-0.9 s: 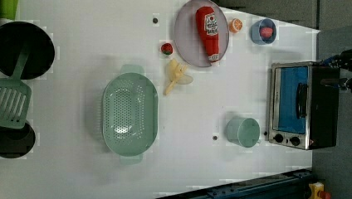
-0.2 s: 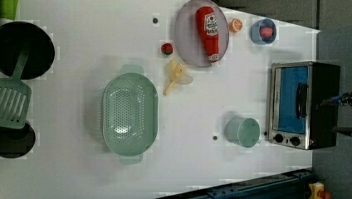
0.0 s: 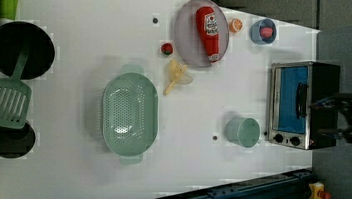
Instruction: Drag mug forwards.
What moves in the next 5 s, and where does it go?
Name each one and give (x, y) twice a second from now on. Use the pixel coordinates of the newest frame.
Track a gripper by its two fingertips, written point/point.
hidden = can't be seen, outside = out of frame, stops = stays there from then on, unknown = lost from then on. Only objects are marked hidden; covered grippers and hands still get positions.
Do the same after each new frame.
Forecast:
green mug: (243, 132) (243, 132) (243, 132) (243, 131) (243, 129) (243, 114) (244, 101) (246, 84) (247, 70) (246, 61) (246, 52)
black robot gripper: (308, 107)/(318, 131) (272, 111)/(279, 134) (252, 114)/(257, 132) (246, 114)/(250, 125) (241, 113)/(243, 118) (242, 97)/(244, 102) (242, 84)/(244, 89) (243, 67)/(245, 72) (244, 51)/(246, 57) (242, 40)/(245, 48) (240, 29)/(243, 41)

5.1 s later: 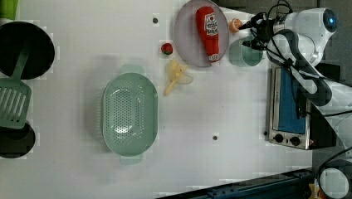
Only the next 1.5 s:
black robot gripper: (238, 28)/(242, 43) (247, 24)/(250, 48) (287, 29)/(292, 56) (325, 37)/(329, 67)

